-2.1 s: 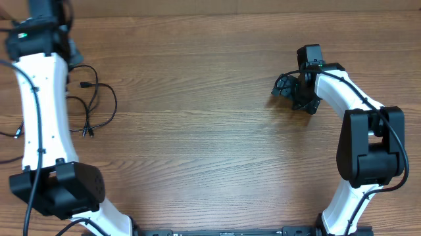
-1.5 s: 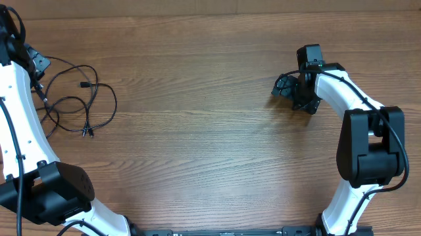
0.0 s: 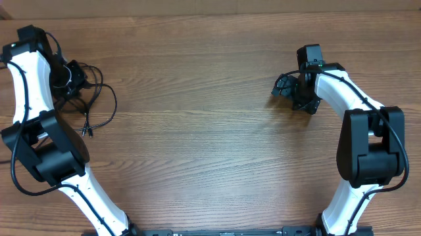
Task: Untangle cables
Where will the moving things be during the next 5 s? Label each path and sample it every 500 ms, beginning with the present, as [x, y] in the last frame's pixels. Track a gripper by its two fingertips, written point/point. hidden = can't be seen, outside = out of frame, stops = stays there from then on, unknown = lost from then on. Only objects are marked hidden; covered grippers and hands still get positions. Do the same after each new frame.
robot's left gripper: [84, 93]/[92, 87] [112, 100]/[132, 87] [151, 109]/[178, 101] [175, 118]/[203, 117] [170, 120]/[198, 122] [170, 112]/[198, 113] [170, 112]/[198, 113] [170, 112]/[198, 113] [170, 112]/[198, 113] [165, 117]/[193, 119] [162, 105]/[193, 106]

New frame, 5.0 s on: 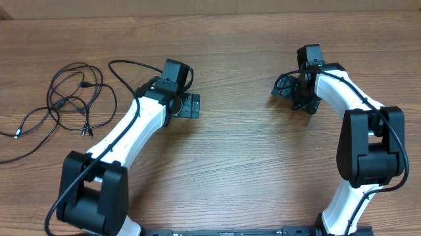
robot's left gripper: [162, 105]/[193, 106] [159, 97]/[191, 98] [160, 72]/[192, 74] [141, 102]/[173, 100] [128, 134]/[156, 127] [128, 154]/[156, 145] [122, 150]/[150, 141] [113, 140]/[147, 136] stops

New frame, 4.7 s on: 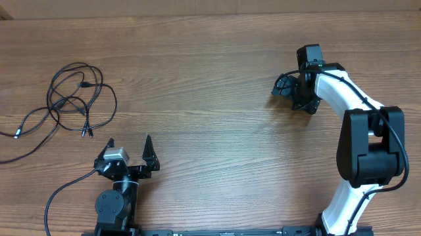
robot's right gripper: [275, 94]/[301, 106] [275, 94]/[301, 106] [275, 94]/[301, 106] [254, 90]/[281, 98] [229, 83]/[260, 86] [241, 73]/[274, 75] [280, 62]/[314, 69] [318, 68]/[351, 81] [298, 114]/[329, 127] [291, 152]/[320, 165] [288, 157]/[315, 168]

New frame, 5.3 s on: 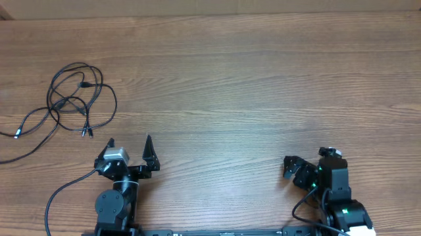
robot's right gripper: [286, 160]/[312, 171] [286, 159]/[311, 170] [287, 156]/[312, 167] [293, 145]/[318, 152] [301, 140]/[326, 147] [307, 130]/[331, 134] [307, 130]/[331, 133] [307, 129]/[332, 132] [306, 130]/[330, 133] [309, 128]/[335, 128] [291, 139]/[326, 128]

